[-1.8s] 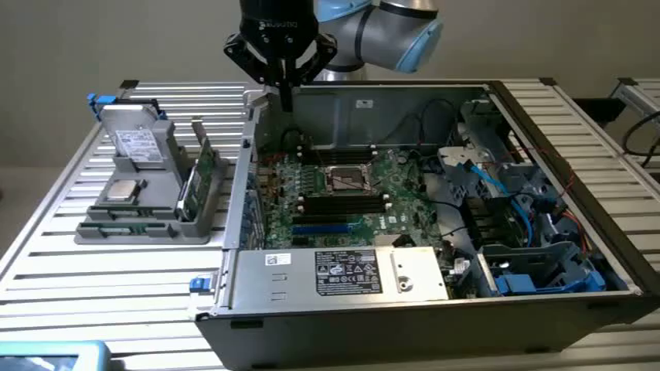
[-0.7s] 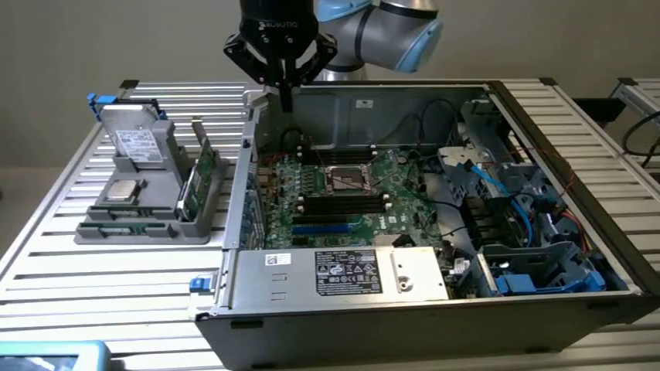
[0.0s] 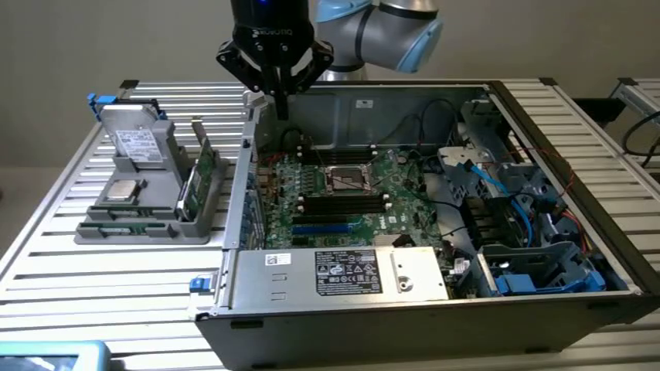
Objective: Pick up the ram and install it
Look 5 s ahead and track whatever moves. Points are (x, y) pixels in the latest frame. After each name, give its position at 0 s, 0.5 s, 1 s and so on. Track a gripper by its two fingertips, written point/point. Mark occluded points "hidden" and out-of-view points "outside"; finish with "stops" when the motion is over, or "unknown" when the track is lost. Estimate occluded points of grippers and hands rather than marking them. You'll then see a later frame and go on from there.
gripper: (284, 117)/(283, 117) (268, 120)/(268, 120) (251, 122)/(250, 122) (233, 125)/(233, 125) (215, 128)/(215, 128) (198, 131)/(197, 131) (181, 136)/(181, 136) (169, 139)/(168, 139) (156, 144)/(155, 143) (143, 149)/(143, 149) (139, 155)/(139, 155)

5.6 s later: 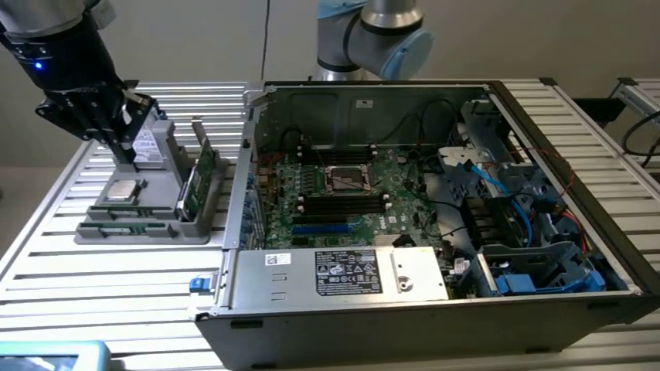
gripper: (129, 160)/(128, 160) (115, 162)/(115, 162) (105, 163)/(105, 163) stops

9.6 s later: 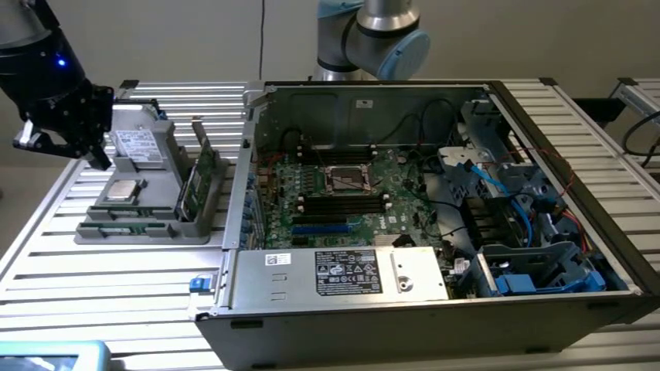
gripper: (102, 167)/(102, 168) (102, 168)/(102, 168) (102, 168)/(102, 169) (102, 169)/(102, 169) (102, 169)/(102, 169) (106, 165)/(99, 176) (110, 168)/(101, 182) (113, 173)/(104, 186) (115, 177)/(107, 191) (115, 181)/(107, 195) (118, 186)/(110, 199)

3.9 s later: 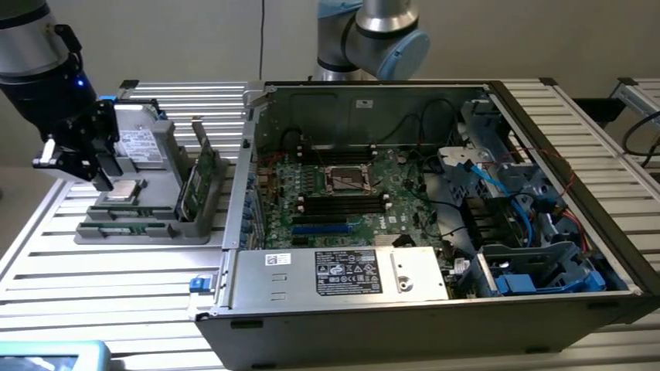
gripper: (115, 176)/(106, 190) (115, 180)/(107, 194) (117, 185)/(109, 199) (120, 189)/(112, 203) (122, 193)/(115, 207) (124, 197)/(117, 211) (127, 201)/(119, 215) (129, 205)/(122, 219) (131, 209)/(124, 223) (133, 212)/(127, 226) (134, 216)/(127, 229)

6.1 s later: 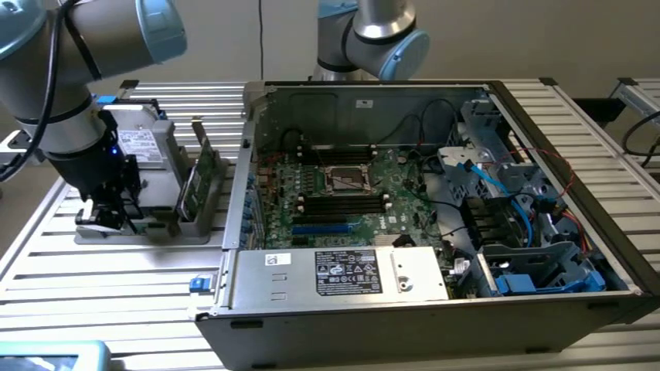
green RAM stick: (124, 229) (124, 229) (122, 225) (116, 217) (111, 208) (105, 200) (104, 190) (103, 182) (102, 173) (104, 163) (109, 155)
gripper: (136, 219)/(130, 233) (137, 222)/(132, 234) (132, 223)/(131, 226) (126, 215)/(126, 217) (120, 206)/(120, 207) (116, 196)/(115, 197) (116, 186)/(115, 187) (114, 175)/(114, 176) (114, 167)/(114, 168) (117, 158)/(116, 159) (122, 150)/(121, 151)

